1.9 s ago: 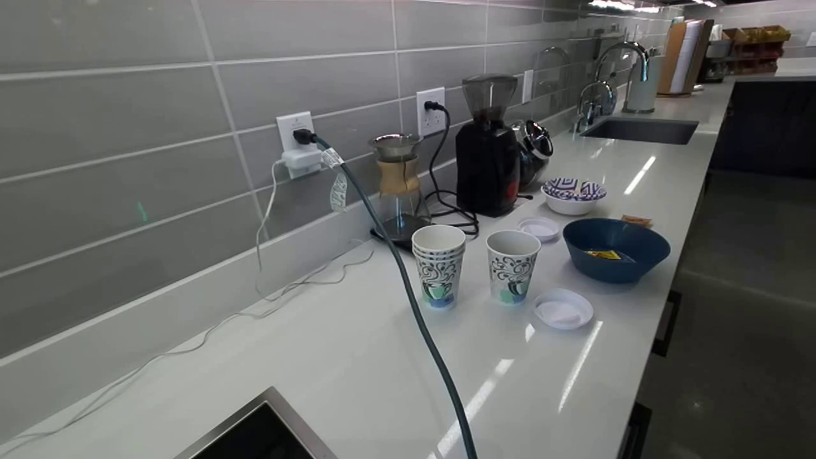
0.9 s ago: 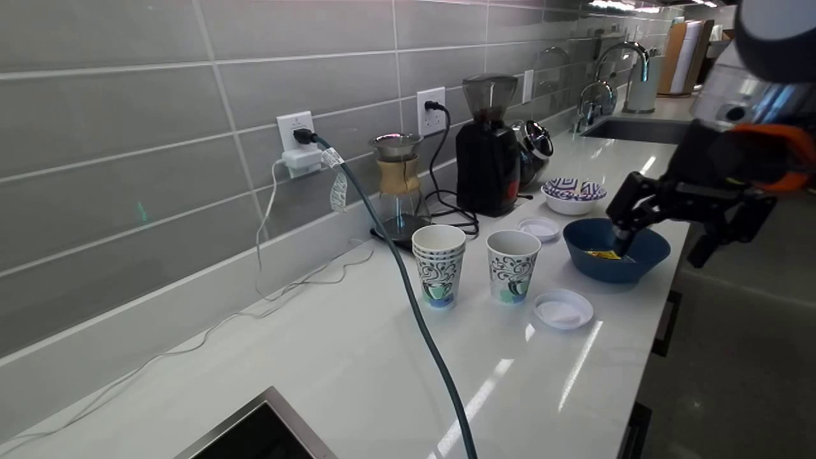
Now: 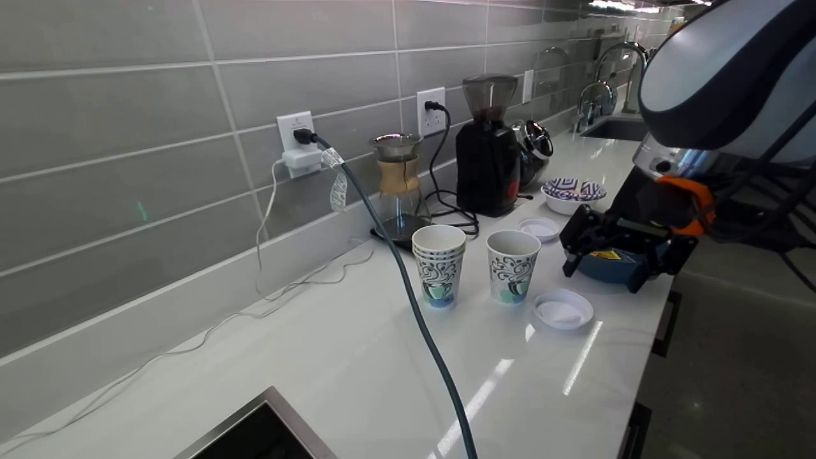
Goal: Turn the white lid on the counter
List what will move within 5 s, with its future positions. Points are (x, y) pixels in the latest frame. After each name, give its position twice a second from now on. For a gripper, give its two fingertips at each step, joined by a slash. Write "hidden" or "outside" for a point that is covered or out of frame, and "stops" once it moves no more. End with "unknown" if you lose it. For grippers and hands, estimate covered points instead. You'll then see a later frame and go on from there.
white plastic cup lid: (562, 310) (562, 310) (562, 310) (565, 311) (567, 312) (567, 312) (568, 312) (569, 312) (581, 304) (596, 303) (604, 305)
gripper: (628, 288)/(569, 274) (601, 307)/(549, 294) (583, 303)/(535, 288) (584, 311)/(537, 296) (587, 310)/(540, 295) (584, 304)/(537, 289) (586, 305)/(538, 290) (590, 306)/(541, 292) (598, 313)/(548, 300) (606, 316)/(555, 302) (612, 316)/(564, 303)

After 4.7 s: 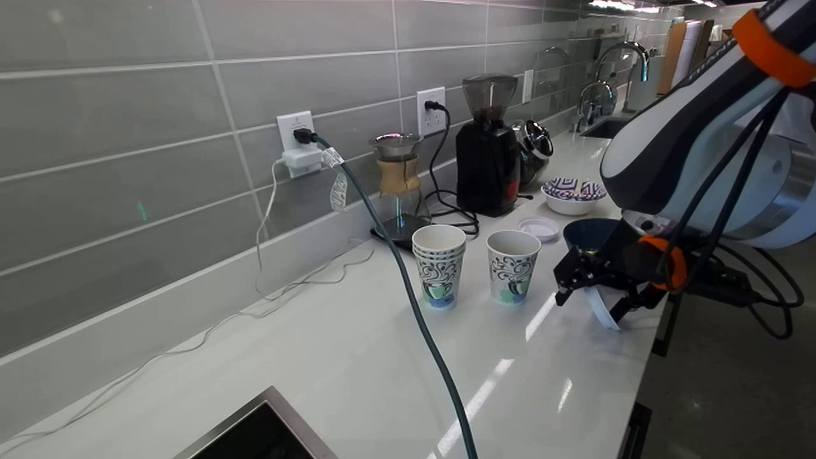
white plastic cup lid: (603, 305) (604, 305) (599, 309) (593, 314) stops
gripper: (611, 317)/(560, 303) (606, 314)/(570, 304) (595, 308)/(572, 301) (580, 300)/(556, 290) (571, 299)/(553, 291) (606, 305)/(561, 290) (623, 309)/(570, 295) (622, 309)/(569, 293) (619, 311)/(567, 293) (608, 309)/(559, 290) (609, 316)/(560, 297)

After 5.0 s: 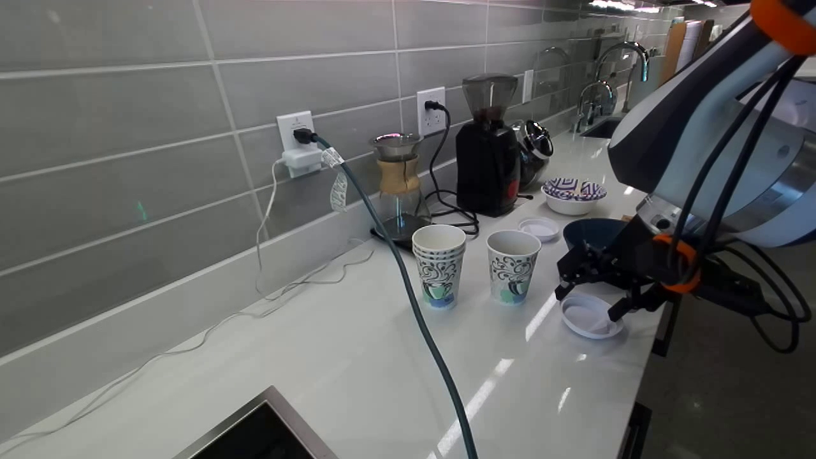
white plastic cup lid: (592, 316) (605, 311) (615, 308) (627, 306) (618, 305) (597, 309) (575, 314) (552, 318) (553, 331) (545, 341) (538, 346)
gripper: (609, 316)/(560, 297) (617, 316)/(568, 297) (623, 316)/(573, 296) (630, 318)/(580, 295) (616, 315)/(585, 299) (594, 302)/(588, 299) (553, 302)/(551, 300) (533, 321)/(530, 319) (541, 340)/(525, 324) (558, 347)/(526, 318) (584, 339)/(542, 316)

